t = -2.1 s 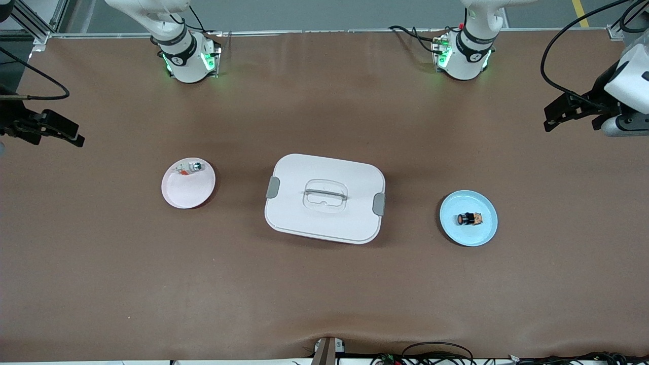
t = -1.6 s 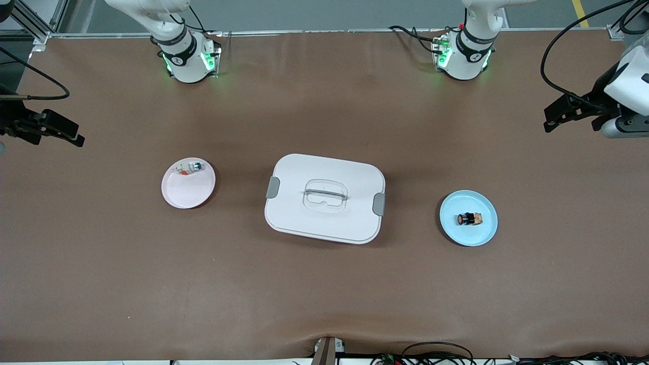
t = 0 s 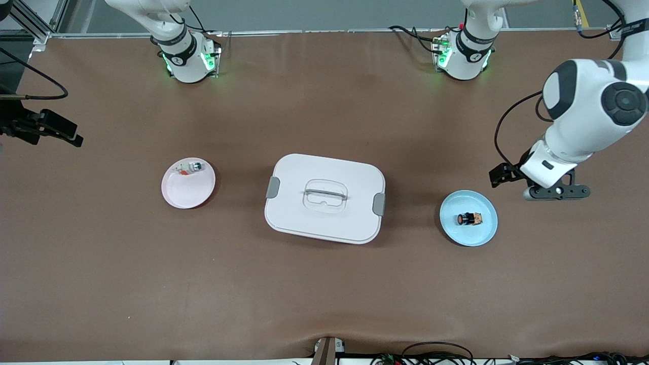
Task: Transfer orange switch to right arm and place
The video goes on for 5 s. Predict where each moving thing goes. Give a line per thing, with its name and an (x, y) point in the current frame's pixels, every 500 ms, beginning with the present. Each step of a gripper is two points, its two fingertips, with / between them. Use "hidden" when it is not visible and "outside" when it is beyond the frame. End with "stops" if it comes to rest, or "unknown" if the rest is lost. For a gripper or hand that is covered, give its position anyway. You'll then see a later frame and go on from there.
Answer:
orange and black switch: (469, 219) (469, 219) (469, 219) (469, 219) (469, 219) (469, 219) (486, 213) (467, 199) (442, 184) (387, 173) (336, 168)
robot's left gripper: (495, 185)/(528, 184) (478, 201)/(508, 200) (467, 215)/(494, 214) (461, 219)/(487, 218) (459, 220)/(483, 219) (461, 221)/(480, 221) (474, 215)/(495, 214) (467, 200)/(490, 196) (428, 189)/(449, 179) (372, 181)/(387, 164) (324, 185)/(332, 162)
robot's right gripper: (40, 141)/(80, 143) (40, 141)/(80, 143) (43, 137)/(83, 139) (44, 137)/(83, 139) (43, 137)/(83, 139) (43, 137)/(82, 139) (43, 137)/(82, 139) (42, 137)/(82, 139) (37, 137)/(77, 139) (39, 141)/(79, 144) (73, 135)/(107, 135)

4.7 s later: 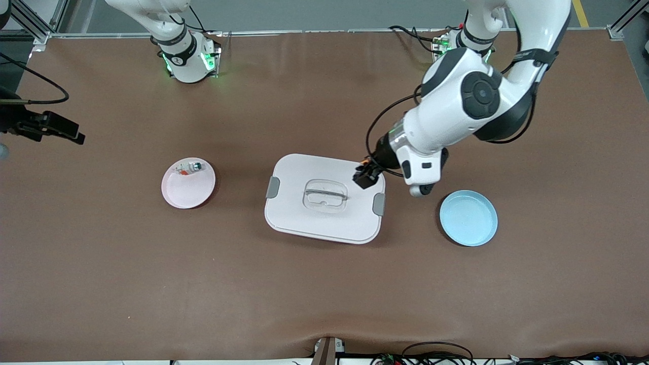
orange and black switch: (367, 169) (320, 167) (301, 162) (288, 157) (288, 157) (288, 157) (288, 157) (288, 157) (287, 159) (283, 166) (265, 172)
robot's left gripper: (355, 181)/(368, 161) (312, 185)/(318, 161) (291, 178)/(293, 153) (284, 171)/(286, 147) (284, 171)/(286, 147) (283, 172)/(285, 147) (283, 172)/(285, 147) (284, 172)/(286, 148) (285, 173)/(288, 145) (306, 178)/(310, 145) (348, 184)/(365, 156)
robot's right gripper: (43, 138)/(82, 140) (101, 141)/(130, 139) (183, 154)/(205, 147) (237, 148)/(258, 137) (257, 155)/(278, 145) (269, 160)/(290, 151) (275, 160)/(295, 151) (291, 157)/(299, 154) (293, 156)/(300, 153) (292, 158)/(300, 154) (269, 169)/(278, 162)

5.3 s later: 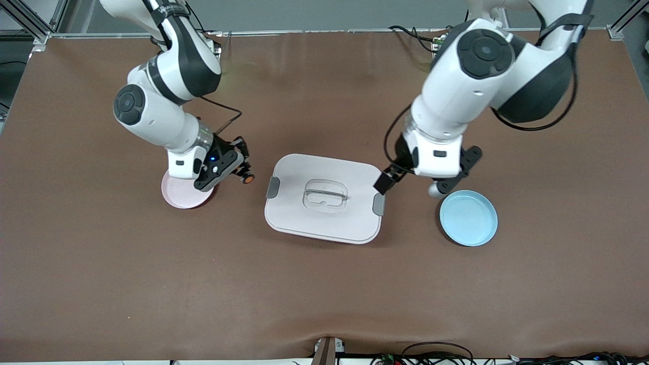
orange and black switch: (243, 174) (188, 182) (168, 182) (171, 182) (178, 186) (184, 190) stops
robot's left gripper: (380, 191)/(405, 167) (435, 200)/(468, 184) (493, 194)/(530, 184) (529, 168)/(573, 162) (538, 137)/(584, 133) (531, 123)/(575, 120) stops
robot's right gripper: (241, 172)/(249, 165) (185, 185)/(191, 175) (161, 188)/(164, 178) (164, 188)/(167, 179) (173, 191)/(175, 182) (179, 196)/(182, 187) (183, 197)/(185, 188) (179, 205)/(185, 182) (162, 197)/(170, 169) (133, 179)/(154, 154) (93, 163)/(127, 150)

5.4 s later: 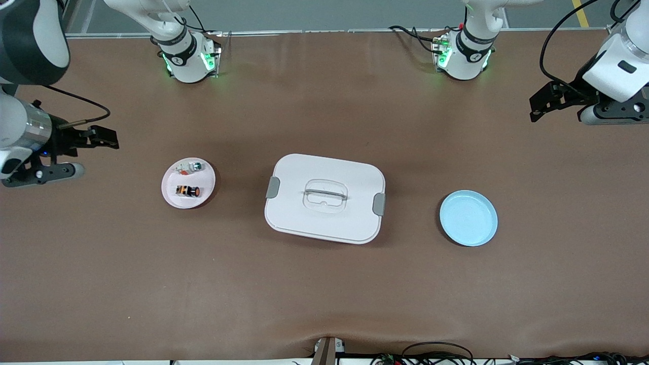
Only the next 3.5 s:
robot's right gripper: (78, 153)/(116, 145) (55, 139)/(95, 136) (55, 136)/(94, 136) (43, 139)/(83, 141) (44, 137)/(83, 139) stops

